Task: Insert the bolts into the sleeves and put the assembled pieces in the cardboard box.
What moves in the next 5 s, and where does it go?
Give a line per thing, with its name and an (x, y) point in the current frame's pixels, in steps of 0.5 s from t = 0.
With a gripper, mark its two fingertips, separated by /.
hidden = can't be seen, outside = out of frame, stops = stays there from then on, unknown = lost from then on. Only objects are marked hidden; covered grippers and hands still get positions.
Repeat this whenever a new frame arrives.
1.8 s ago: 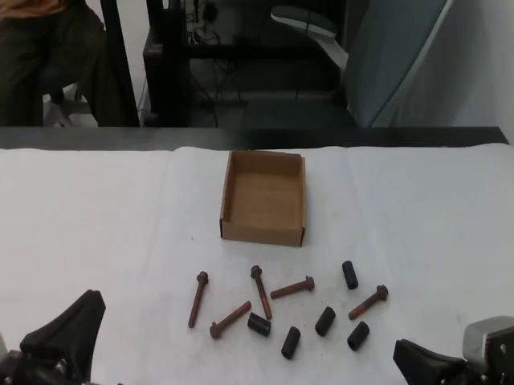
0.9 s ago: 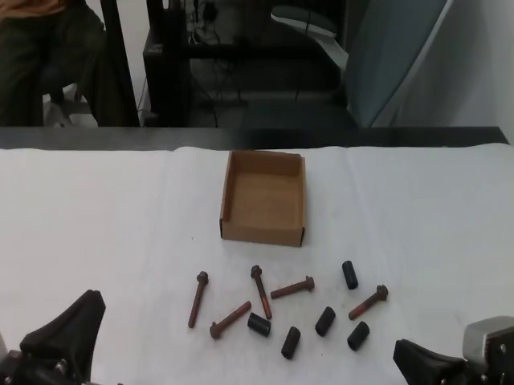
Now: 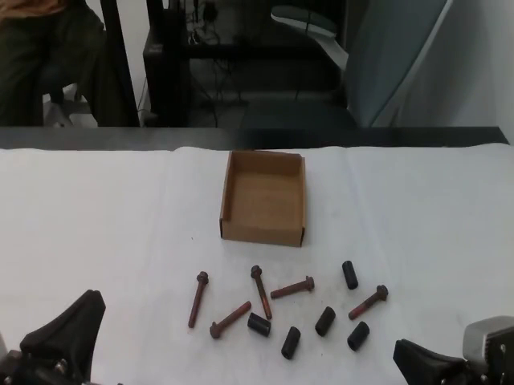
rusty bolt: (198, 298) (198, 298) (198, 298) (198, 298) (198, 298) (198, 298) (196, 298) (194, 298) (193, 298) (193, 298) (196, 251)
black sleeve: (349, 274) (349, 274) (349, 274) (349, 274) (349, 274) (349, 274) (349, 274) (349, 274) (349, 274) (350, 275) (347, 254)
left gripper: (90, 291)/(99, 293) (106, 286)/(115, 290) (85, 245)/(113, 255) (64, 203)/(111, 220) (116, 221)/(163, 233) (131, 238)/(185, 257) (150, 257)/(190, 271) (168, 277)/(194, 285) (187, 296)/(199, 299) (187, 296)/(199, 299) (190, 248)/(202, 251)
right gripper: (396, 345)/(403, 340) (388, 330)/(395, 325) (375, 293)/(395, 275) (362, 255)/(394, 225) (410, 28)/(454, 36) (423, 103)/(467, 94) (398, 155)/(437, 147) (372, 207)/(407, 201) (346, 260)/(377, 254) (346, 275)/(365, 272) (342, 260)/(354, 261)

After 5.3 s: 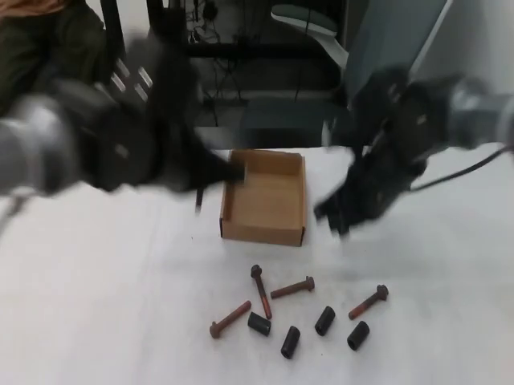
rusty bolt: (201, 182) hidden hidden (263, 47) (264, 55) (266, 70) (266, 92) (281, 131) (282, 155) (277, 175) (283, 209)
black sleeve: (342, 223) hidden hidden (262, 133) (262, 134) (263, 137) (265, 131) (281, 127) (281, 145) (275, 168) (280, 203)
left gripper: (194, 177)/(206, 180) (213, 10)/(226, 14) (232, 11)/(245, 18) (251, 12)/(263, 21) (260, 23)/(272, 34) (263, 41)/(276, 52) (263, 65)/(276, 77) (238, 29)/(278, 47) (218, 49)/(249, 64) (202, 87)/(213, 96) (186, 130)/(197, 138)
right gripper: (337, 229)/(349, 229) (305, 148)/(313, 135) (282, 144)/(293, 130) (260, 140)/(273, 125) (252, 140)/(266, 124) (253, 142)/(268, 126) (256, 136)/(270, 120) (272, 129)/(286, 115) (273, 148)/(286, 139) (270, 172)/(282, 168) (273, 205)/(286, 201)

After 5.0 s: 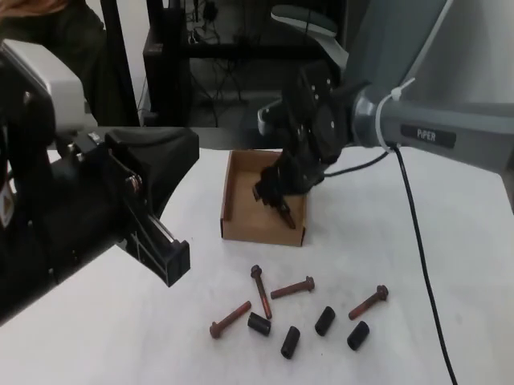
rusty bolt: (230, 320) (230, 320) (230, 320) (230, 320) (231, 304) (234, 265) (310, 101) (368, 73) (416, 39) (416, 39) (414, 46)
black sleeve: (259, 324) (259, 324) (259, 324) (259, 324) (262, 331) (271, 350) (271, 350) (271, 350) (271, 350) hidden (270, 361)
left gripper: (186, 130)/(197, 138) (181, 127)/(192, 134) (104, 159)/(115, 162) (67, 178)/(79, 178) (66, 191)/(78, 191) (62, 186)/(74, 185) (157, 249)/(172, 251) (255, 338)/(291, 321) (247, 358)/(277, 327) (255, 373)/(283, 365) (262, 357)/(277, 365)
right gripper: (273, 205)/(286, 201) (271, 115)/(299, 100) (277, 253)/(286, 231) (248, 325)/(250, 301) (233, 313)/(227, 292) (237, 272)/(233, 260) (308, 108)/(314, 95) (365, 80)/(375, 69) (411, 47)/(422, 38) (411, 47)/(422, 38) (409, 54)/(421, 44)

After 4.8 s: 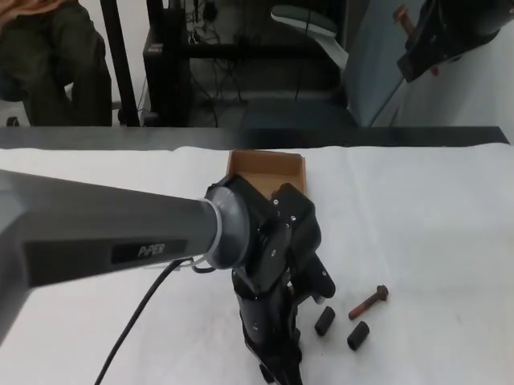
rusty bolt: (416, 40) (412, 54) (356, 51) (301, 48) (270, 73) (263, 107) (259, 146) (224, 278) (190, 295) stops
black sleeve: (271, 367) (268, 351) (264, 272) (259, 192) (259, 163) (263, 164) (263, 158) (253, 160) (210, 203) (113, 174) (80, 164)
black sleeve: (292, 343) (292, 343) (292, 343) (292, 343) (292, 343) (292, 343) (292, 343) (292, 343) (292, 343) (292, 343) (306, 357)
left gripper: (263, 363)/(278, 371) (261, 348)/(276, 355) (256, 268)/(273, 275) (251, 188)/(270, 194) (252, 157)/(271, 164) (256, 156)/(274, 164) (255, 151)/(275, 159) (245, 155)/(265, 163) (203, 197)/(222, 205) (106, 169)/(126, 174) (72, 159)/(93, 163)
right gripper: (411, 48)/(422, 38) (406, 62)/(418, 52) (350, 61)/(362, 49) (293, 61)/(305, 46) (261, 87)/(273, 71) (255, 119)/(267, 102) (257, 123)/(270, 106) (260, 117)/(269, 99) (268, 169)/(278, 153) (261, 263)/(282, 253) (257, 300)/(281, 293)

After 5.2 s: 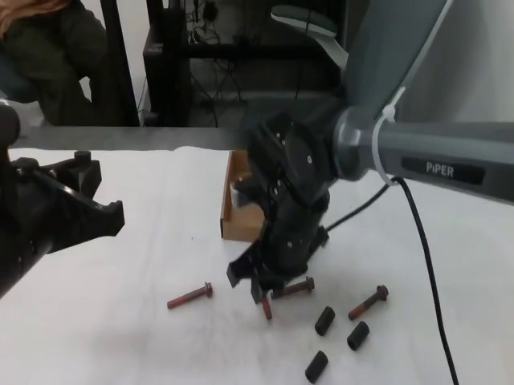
black sleeve: (84, 166) (84, 166) (92, 175) (137, 206) (189, 188) (213, 185) (221, 195) (220, 193) (218, 192) (230, 187) (262, 150)
rusty bolt: (262, 291) (263, 290) (258, 238) (228, 60) (228, 114) (225, 128) (224, 127) (220, 140) (217, 163) (235, 179) (263, 150)
left gripper: (76, 160)/(96, 164) (76, 160)/(96, 164) (84, 169)/(105, 173) (129, 200)/(149, 206) (181, 182)/(201, 187) (204, 179)/(225, 186) (212, 187)/(232, 196) (211, 185)/(231, 194) (210, 183)/(230, 192) (222, 181)/(240, 189) (254, 146)/(269, 153)
right gripper: (256, 299)/(279, 293) (255, 293)/(271, 285) (253, 241)/(264, 235) (220, 57)/(233, 45) (218, 115)/(232, 100) (214, 132)/(229, 116) (213, 130)/(228, 115) (210, 142)/(224, 127) (213, 159)/(229, 143) (267, 146)/(293, 133) (369, 54)/(410, 54)

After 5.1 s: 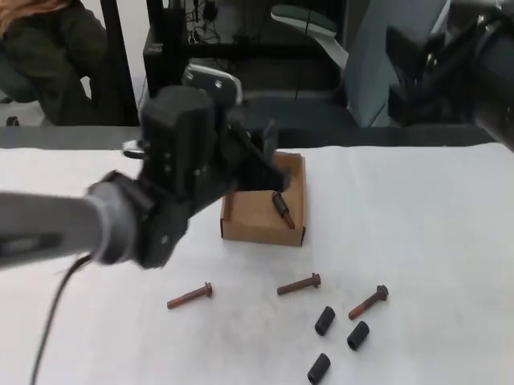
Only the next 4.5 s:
black sleeve: (269, 143) (277, 199) (255, 215) (249, 205) stops
rusty bolt: (269, 144) (274, 202) (250, 217) (245, 208) stops
black sleeve: (319, 369) (319, 369) (319, 369) (319, 369) (319, 369) (319, 369) (319, 369) (316, 369) (331, 308) (349, 234)
left gripper: (261, 139)/(275, 145) (271, 195)/(287, 198) (259, 150)/(288, 163) (195, 58)/(239, 94) (172, 64)/(222, 93) (153, 64)/(207, 89) (131, 28)/(194, 53) (104, 11)/(168, 36) (125, 133)/(174, 158) (176, 288)/(201, 312)
right gripper: (390, 36)/(434, 38) (377, 72)/(432, 46) (374, 181)/(426, 159) (352, 322)/(391, 335) (330, 339)/(363, 358) (314, 354)/(340, 376) (311, 357)/(333, 376) (306, 362)/(325, 375) (320, 307)/(339, 308) (338, 235)/(357, 227)

